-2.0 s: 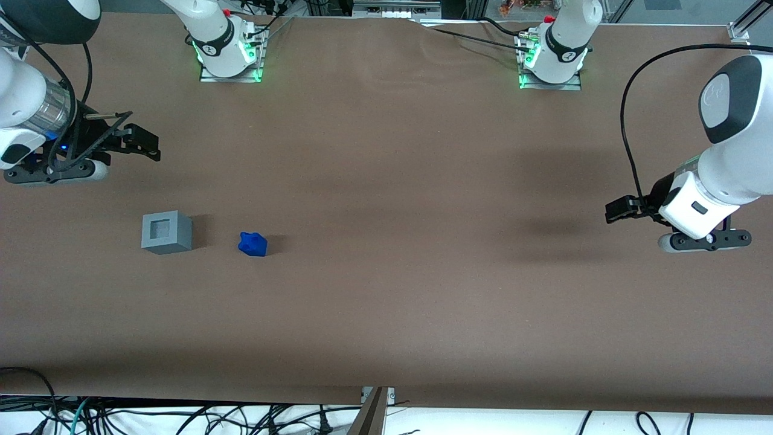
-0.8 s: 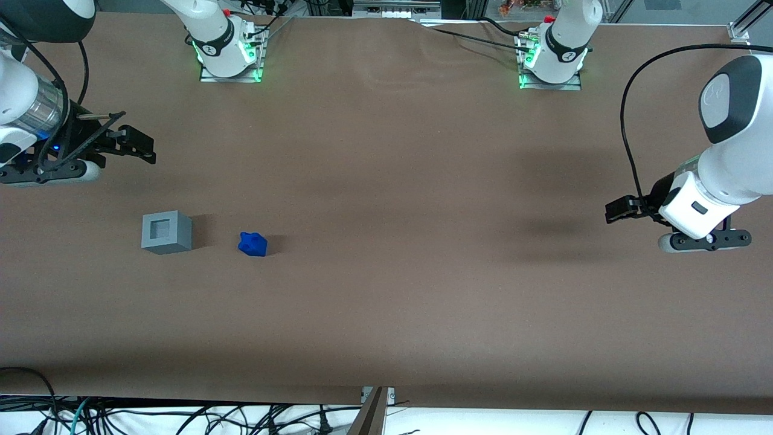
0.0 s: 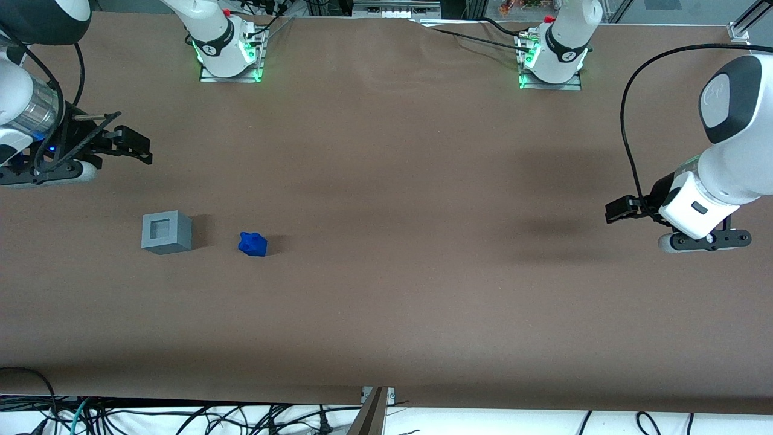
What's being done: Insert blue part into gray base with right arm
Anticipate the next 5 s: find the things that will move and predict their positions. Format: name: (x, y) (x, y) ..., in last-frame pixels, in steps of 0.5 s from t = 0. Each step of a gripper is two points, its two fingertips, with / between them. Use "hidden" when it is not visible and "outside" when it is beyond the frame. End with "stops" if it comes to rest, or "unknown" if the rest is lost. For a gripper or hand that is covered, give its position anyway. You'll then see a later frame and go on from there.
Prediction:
gripper: (103, 165)/(149, 160) (116, 173)/(160, 168) (178, 205)/(218, 203) (215, 237)/(249, 237) (224, 240)/(257, 242) (235, 243)/(267, 244) (238, 244)/(269, 245) (240, 243)/(270, 245) (244, 244)/(268, 245) (248, 245)/(265, 246) (244, 243)/(261, 244)

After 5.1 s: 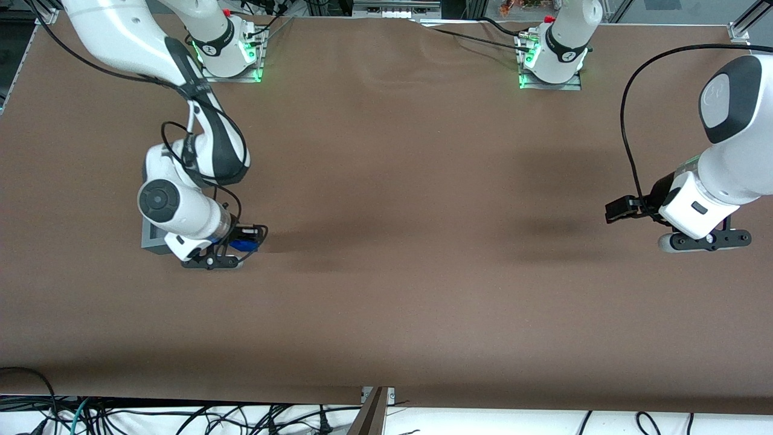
blue part: (243, 240) (193, 227) (154, 227) (141, 228) (144, 228) (147, 226) stops
gripper: (237, 239)/(255, 239) (183, 226)/(203, 223) (143, 227)/(163, 223) (135, 231)/(155, 227) (139, 230)/(158, 227) (141, 228)/(160, 225) stops

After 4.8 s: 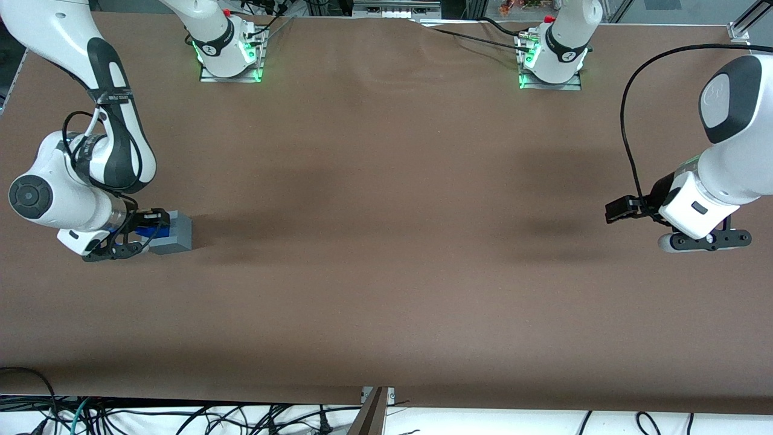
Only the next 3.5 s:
gripper: (147, 228)/(165, 225) (148, 229)/(167, 225) (137, 231)/(171, 226) (122, 228)/(159, 222) (109, 189)/(150, 181) (89, 164)/(133, 156) (87, 166)/(132, 158) (76, 157)/(122, 149)

